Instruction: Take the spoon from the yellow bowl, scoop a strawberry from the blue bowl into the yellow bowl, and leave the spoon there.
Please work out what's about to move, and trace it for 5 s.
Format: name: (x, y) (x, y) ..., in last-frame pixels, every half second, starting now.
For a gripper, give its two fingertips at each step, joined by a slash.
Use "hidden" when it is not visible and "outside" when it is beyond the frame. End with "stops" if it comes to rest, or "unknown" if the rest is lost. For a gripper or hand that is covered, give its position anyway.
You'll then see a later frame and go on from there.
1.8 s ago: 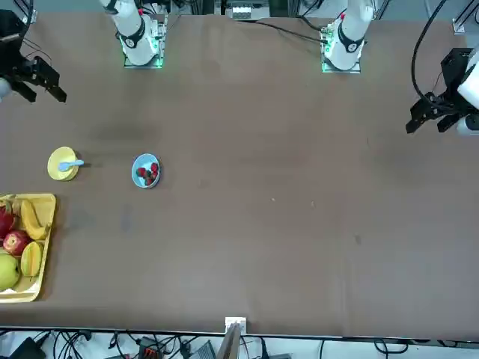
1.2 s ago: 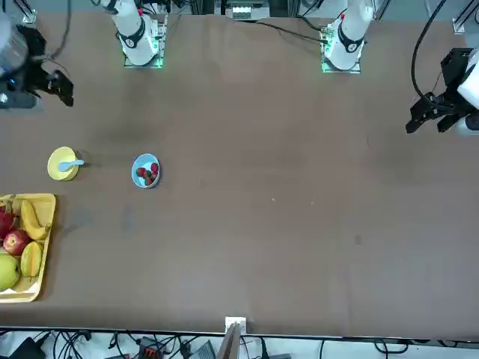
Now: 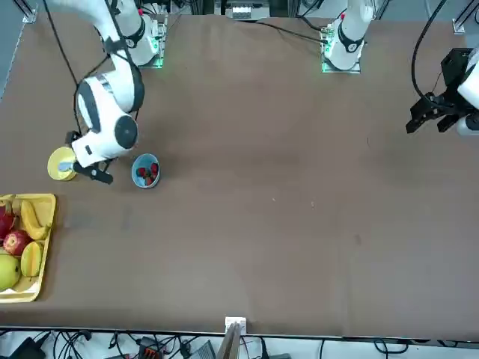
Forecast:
left gripper: (69, 139)/(75, 154) (72, 152)/(77, 161) (74, 157)/(78, 164) (74, 158)/(78, 165) (72, 157)/(77, 166) (70, 157)/(75, 166) stops

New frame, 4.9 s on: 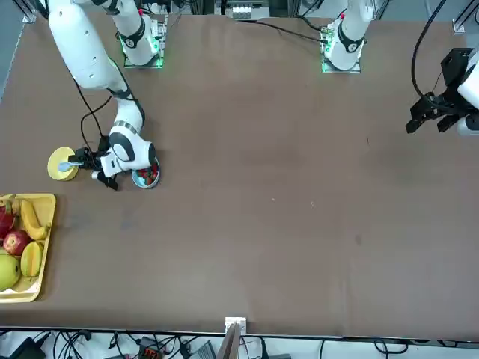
light blue spoon: (70, 165) (70, 165) (70, 165) (70, 165) (70, 165) (69, 165) (68, 165) (61, 166) (50, 166) (55, 161) hidden
left gripper: (69, 159)/(73, 165) (69, 159)/(72, 165) (70, 159)/(72, 165) (70, 160)/(72, 164) (70, 160)/(72, 164) (69, 159)/(71, 164) (67, 159)/(69, 164) (61, 161)/(63, 165) (48, 162)/(50, 166) (50, 154)/(53, 159) (78, 152)/(78, 156)

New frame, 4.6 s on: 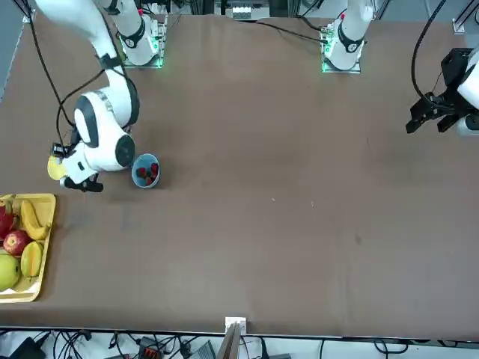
light blue spoon: (58, 159) hidden (121, 159) (131, 162) (138, 166) (140, 163) (142, 164) (143, 165) stops
left gripper: (52, 152)/(55, 156) (87, 152)/(86, 156) (123, 157)/(121, 163) (130, 162)/(126, 171) (136, 165)/(130, 174) (135, 159)/(126, 171) (137, 159)/(127, 170) stops

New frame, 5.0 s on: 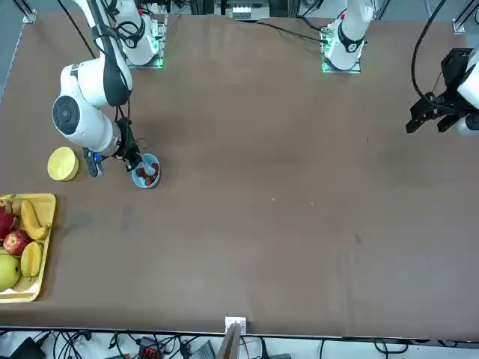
left gripper: (141, 159)/(129, 171) (141, 159)/(129, 171) (141, 160)/(129, 171) (141, 160)/(129, 172) (141, 161)/(129, 172) (143, 160)/(131, 171) (144, 159)/(133, 168) (144, 157)/(134, 167) (145, 157)/(136, 166) stops

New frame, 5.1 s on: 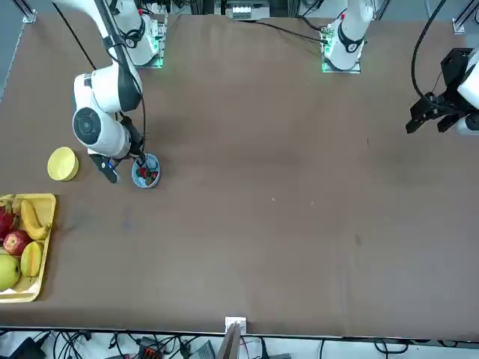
left gripper: (145, 159)/(140, 165) (147, 159)/(143, 165) (151, 160)/(147, 166) (152, 160)/(149, 165) (152, 159)/(150, 164) (151, 158)/(150, 163) stops

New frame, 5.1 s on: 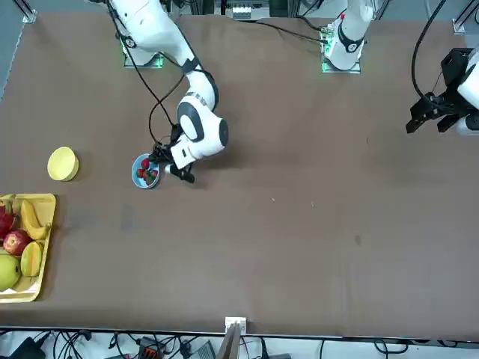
light blue spoon: (151, 163) (151, 162) (150, 161) (150, 160) (150, 161) (149, 160) (148, 160) (147, 160) (146, 159) (146, 157) (142, 153)
red strawberry: (145, 164) (144, 164) (142, 163) (143, 162) (142, 163) (141, 163) (140, 162) (138, 163) (137, 162) (138, 159) (134, 155)
left gripper: (150, 158)/(153, 162) (150, 156)/(154, 160) (151, 154)/(154, 159) (152, 153)/(155, 158) (153, 153)/(156, 158) (153, 153)/(155, 157) (153, 153)/(155, 157) (152, 153)/(154, 158) (150, 153)/(153, 157) (152, 150)/(154, 154) (148, 147)/(150, 151)

